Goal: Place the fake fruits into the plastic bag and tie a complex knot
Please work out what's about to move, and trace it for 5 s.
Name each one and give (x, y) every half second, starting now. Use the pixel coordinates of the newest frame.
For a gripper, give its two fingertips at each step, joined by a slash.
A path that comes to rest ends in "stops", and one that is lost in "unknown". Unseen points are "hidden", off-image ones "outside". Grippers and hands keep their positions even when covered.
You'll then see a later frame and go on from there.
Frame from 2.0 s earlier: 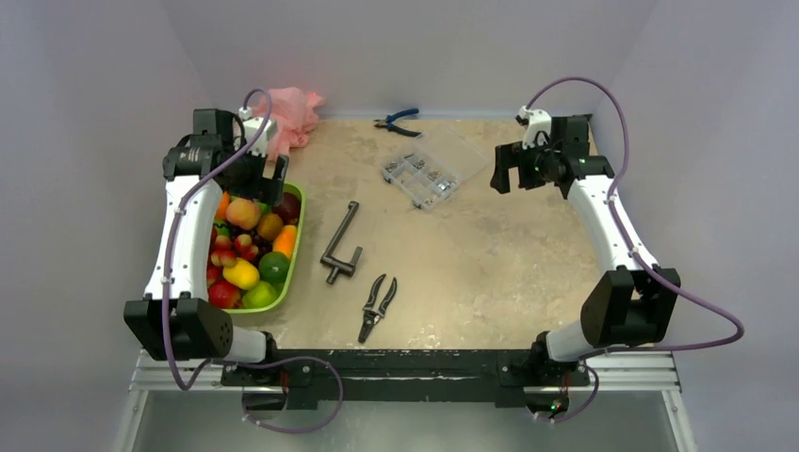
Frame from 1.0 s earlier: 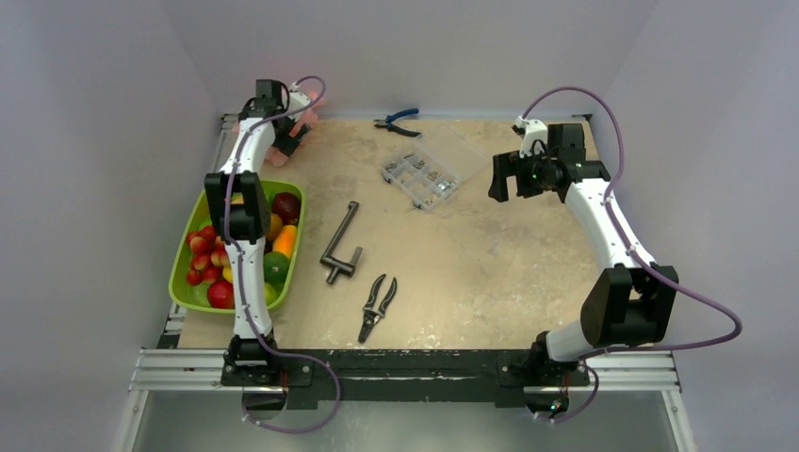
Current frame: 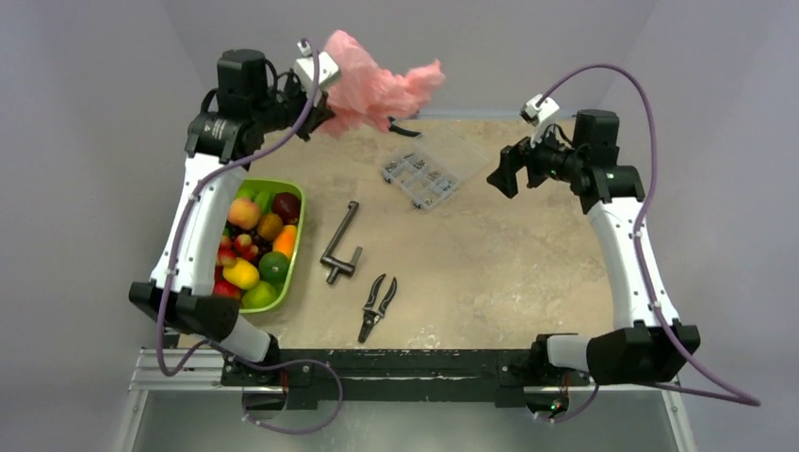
pink plastic bag: (372, 90) (434, 203) (452, 218) (452, 220) (454, 222) (457, 224) (459, 226) (457, 226) (443, 235) (431, 240) (432, 238)
robot's left gripper: (332, 111)/(333, 112) (399, 209)/(400, 210) (418, 219)/(418, 221) (421, 221)/(421, 222) (383, 232)/(384, 236) (359, 224)/(364, 256) (370, 195)/(383, 222) (395, 218)/(396, 219) (345, 219)/(353, 234) (391, 172)/(395, 213) (437, 206)/(430, 247)
robot's right gripper: (489, 178)/(518, 156) (482, 199)/(505, 164) (446, 209)/(463, 182) (433, 218)/(449, 189) (476, 181)/(477, 180) (478, 187)/(479, 186) (477, 196)/(478, 194) (475, 197)/(475, 195) (478, 198)/(478, 196) (459, 219)/(460, 218) (452, 228)/(452, 226)

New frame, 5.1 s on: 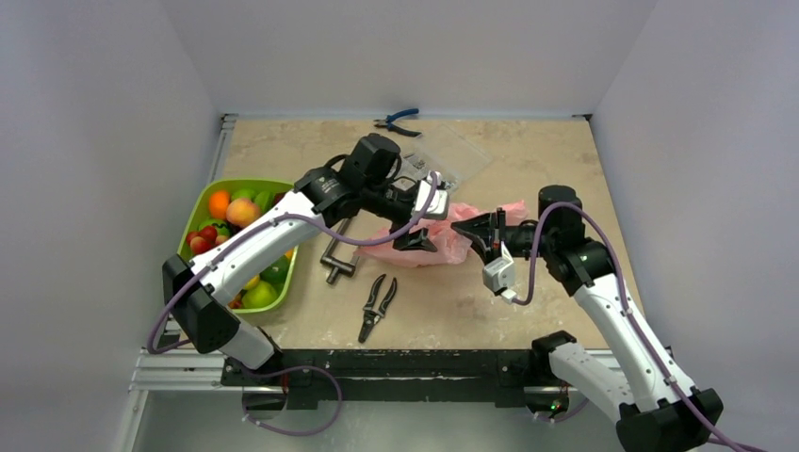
pink plastic bag: (433, 237) (427, 243) (425, 236) (425, 233) (440, 236) (445, 264) (452, 265) (452, 265) (455, 251) (462, 227) (465, 223)
robot's left gripper: (443, 216)/(437, 248) (419, 247)/(419, 249) (413, 236)/(413, 238) (388, 224)/(388, 226) (393, 194)/(396, 220) (395, 222)/(395, 261) (378, 233)/(397, 255) (377, 251)/(398, 261) (384, 248)/(404, 258) (395, 246)/(396, 247) (369, 244)/(381, 271)
robot's right gripper: (452, 228)/(451, 225) (459, 241)/(460, 206) (474, 231)/(478, 207) (502, 221)/(502, 219) (501, 234)/(509, 198) (458, 264)/(462, 224) (437, 212)/(449, 182) (434, 222)/(440, 209) (439, 199)/(440, 198) (466, 175)/(466, 174) (467, 173)/(467, 171)

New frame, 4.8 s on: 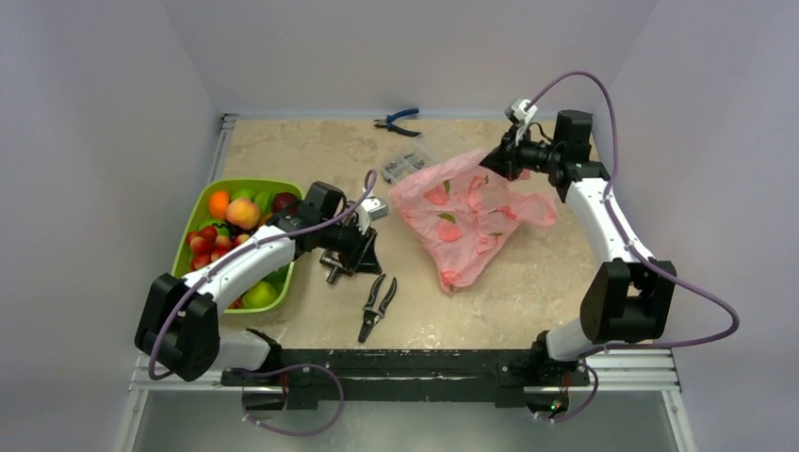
pink plastic bag: (468, 215) (457, 238) (445, 245) (442, 234) (443, 260) (447, 271) (447, 268) (437, 242) (429, 225) (439, 243) (451, 249)
robot's left gripper: (378, 266)/(381, 270) (355, 207)/(360, 244) (385, 232)/(380, 270) (379, 273)/(379, 274) (361, 256)/(361, 288) (376, 184)/(391, 213) (405, 217)/(427, 229) (382, 209)/(383, 209) (393, 195)/(393, 196) (402, 205)/(402, 206) (405, 199)/(405, 201)
robot's right gripper: (478, 161)/(478, 160) (462, 184)/(462, 183) (453, 193)/(453, 191) (468, 164)/(468, 162) (448, 187)/(458, 157) (501, 173)/(529, 167) (496, 229)/(519, 241) (536, 204)/(536, 205) (512, 191)/(539, 174) (486, 190)/(504, 153) (477, 215)/(484, 172)

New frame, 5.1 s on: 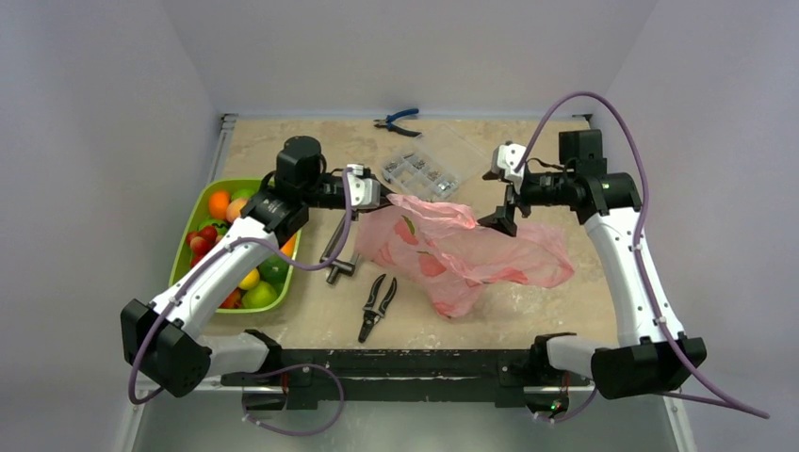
pink plastic bag: (454, 251) (452, 251) (464, 221) (465, 209) (459, 221) (456, 229) (447, 233) (442, 239) (438, 248) (424, 244) (424, 245)
robot's left gripper: (405, 199)/(405, 201) (409, 198)/(409, 200) (382, 138)/(396, 175) (382, 182)/(407, 211) (402, 165)/(430, 200) (412, 144)/(433, 185) (403, 161)/(404, 162) (398, 178)/(398, 178) (407, 190)/(407, 190) (410, 198)/(410, 198) (389, 175)/(389, 175)
robot's right gripper: (476, 221)/(483, 178) (466, 232)/(472, 189) (474, 199)/(474, 198) (473, 193)/(474, 194) (463, 201)/(464, 201) (460, 212)/(460, 212) (468, 215)/(469, 214) (468, 235)/(493, 215) (438, 217)/(458, 176) (422, 206)/(445, 166) (432, 194)/(432, 192)

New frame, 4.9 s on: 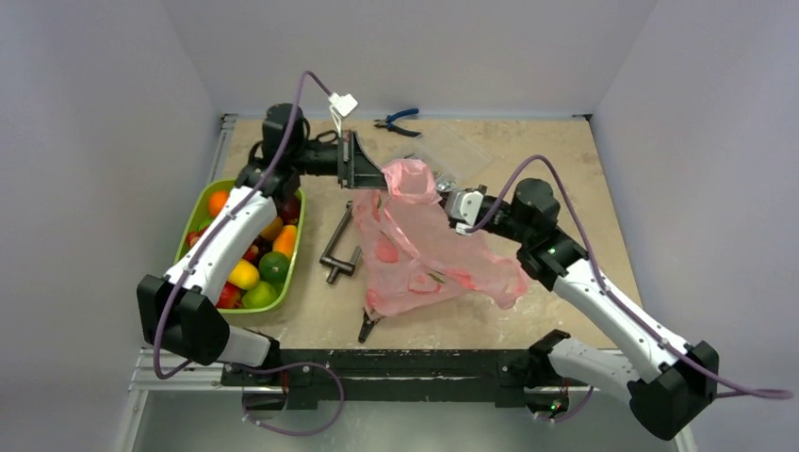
pink plastic bag: (427, 245) (405, 246) (417, 272) (432, 264) (450, 243) (440, 226) (432, 221) (427, 221) (425, 242) (413, 244) (413, 246)
robot's left gripper: (395, 183)/(395, 183) (364, 201)/(364, 201) (380, 197)/(390, 228) (417, 175)/(417, 176) (404, 177)/(404, 176) (378, 169)/(385, 165) (364, 198)/(367, 249) (416, 264)/(415, 266) (392, 252)/(384, 294) (318, 190)/(338, 224) (400, 210)/(414, 241)
robot's right gripper: (428, 193)/(429, 191) (456, 207)/(456, 205) (451, 213)/(451, 212) (455, 173)/(465, 155) (461, 223)/(470, 215) (473, 191)/(474, 190) (460, 203)/(460, 202) (459, 202)/(460, 201) (463, 205)/(464, 204) stops

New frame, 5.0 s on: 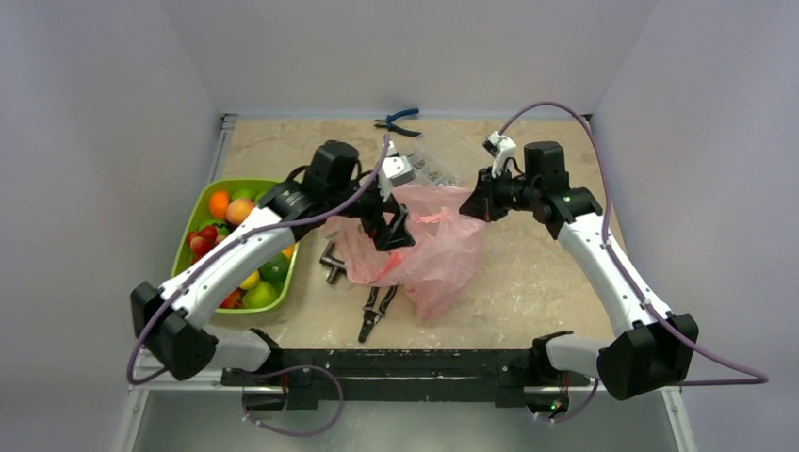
pink plastic bag: (413, 246) (421, 242) (426, 240) stops
yellow fake lemon: (241, 273) hidden hidden (241, 273) (241, 273) (241, 273) (243, 278) hidden (326, 228) (382, 230) (425, 223)
robot's left gripper: (400, 210)/(413, 241) (426, 257)/(426, 258) (403, 305)/(392, 322) (293, 189)/(322, 225) (239, 231)/(262, 252) (253, 254)/(250, 285) (254, 266)/(246, 295) (255, 245)/(251, 267) (311, 200)/(314, 222) (393, 227)/(391, 250) (437, 207)/(435, 231)

